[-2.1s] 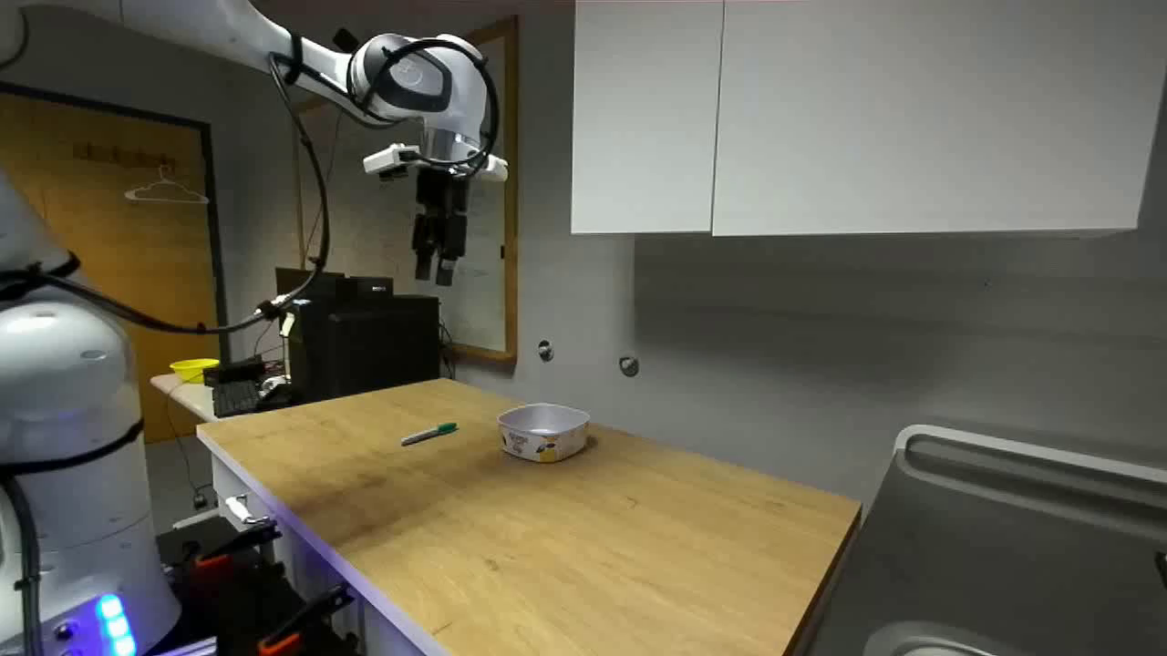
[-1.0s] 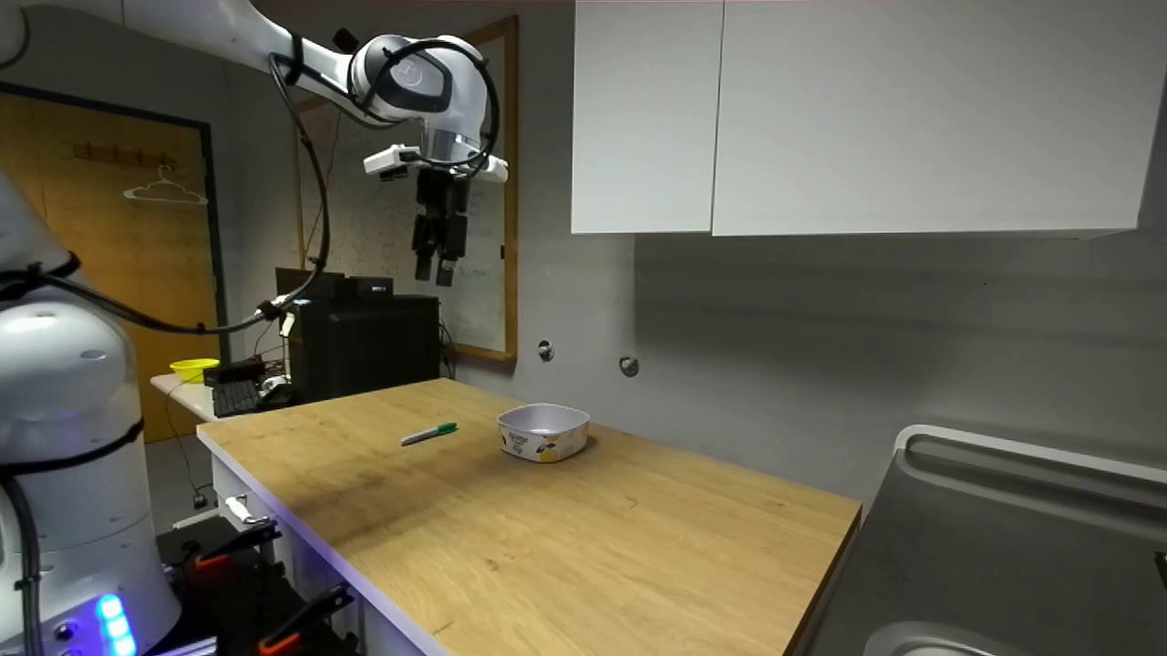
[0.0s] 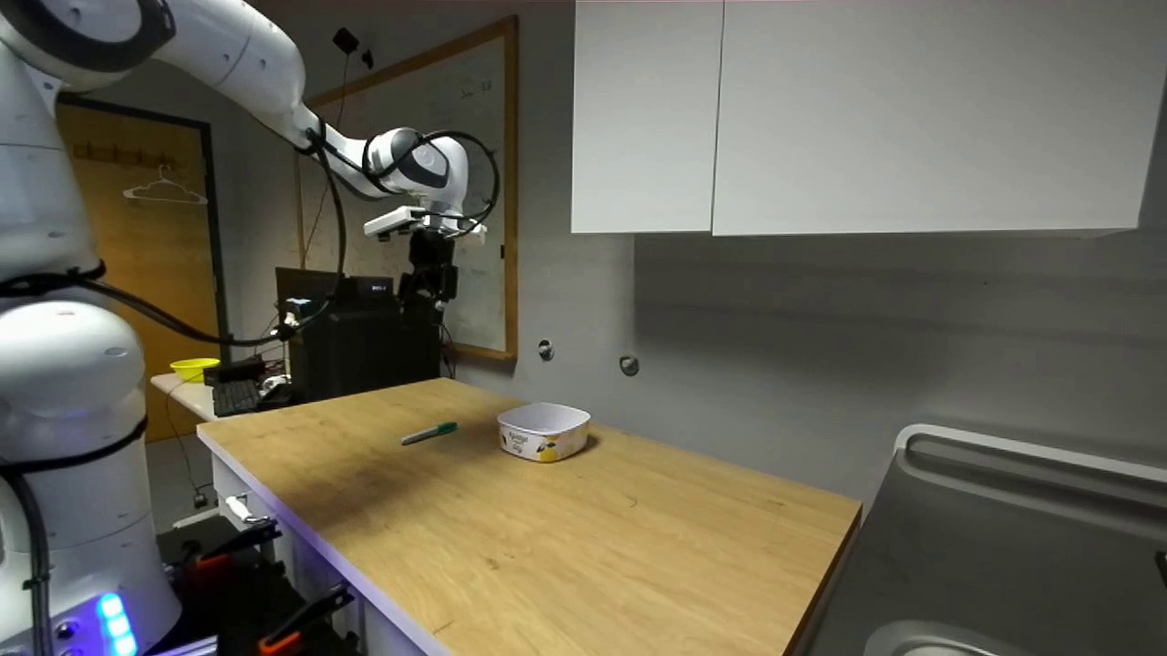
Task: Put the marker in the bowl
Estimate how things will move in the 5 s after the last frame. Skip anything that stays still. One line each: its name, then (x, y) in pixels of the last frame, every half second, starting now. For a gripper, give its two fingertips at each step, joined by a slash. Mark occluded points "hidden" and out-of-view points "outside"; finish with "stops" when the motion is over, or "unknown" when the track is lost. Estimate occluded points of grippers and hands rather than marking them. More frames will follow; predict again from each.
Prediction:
gripper: (437, 321)/(410, 325) (431, 337)/(399, 347) (436, 339)/(403, 349) (463, 371)/(428, 376) (458, 396)/(423, 395) (476, 398)/(441, 394) (474, 411)/(440, 406) (468, 410)/(433, 406) (450, 421)/(414, 416) (450, 429)/(415, 424) (454, 431)/(418, 426)

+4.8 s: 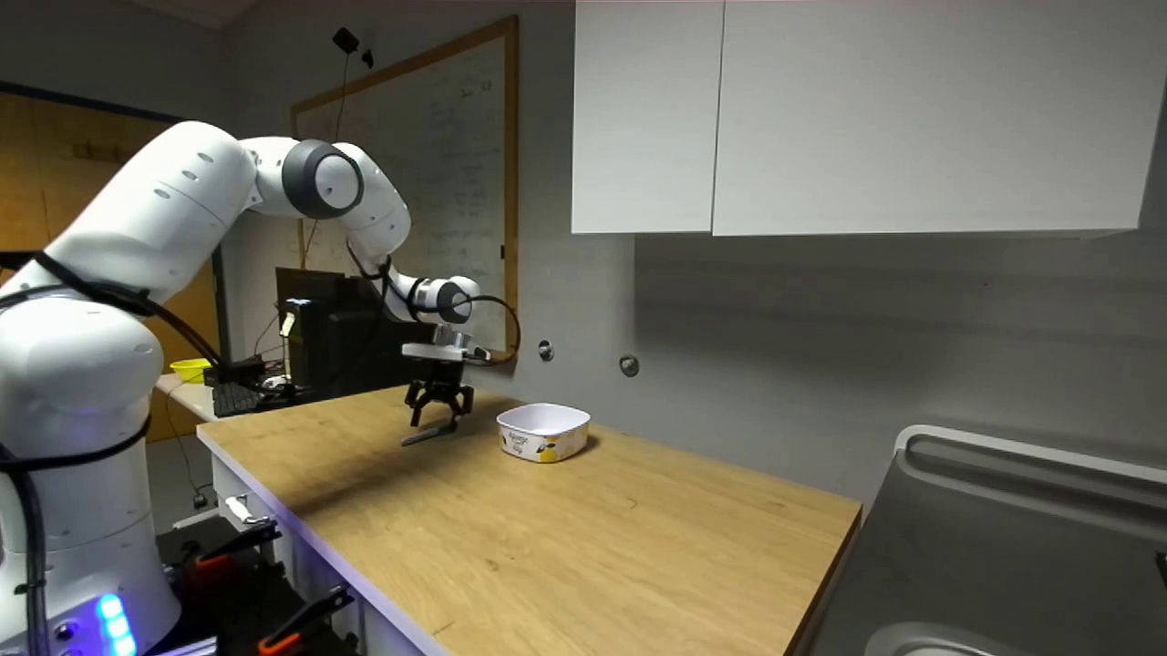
green marker: (430, 434) (430, 434) (432, 434) (435, 424) (439, 414) (437, 382) (459, 357) (487, 347) (514, 365) (528, 395) hidden
gripper: (453, 430)/(417, 425) (455, 434)/(419, 430) (452, 436)/(431, 433) (446, 434)/(439, 433) (447, 425)/(439, 424) (443, 382)/(435, 382) (468, 357)/(460, 358) (498, 344)/(490, 346) (523, 364)/(515, 366) (536, 398)/(528, 399) (545, 407)/(528, 409)

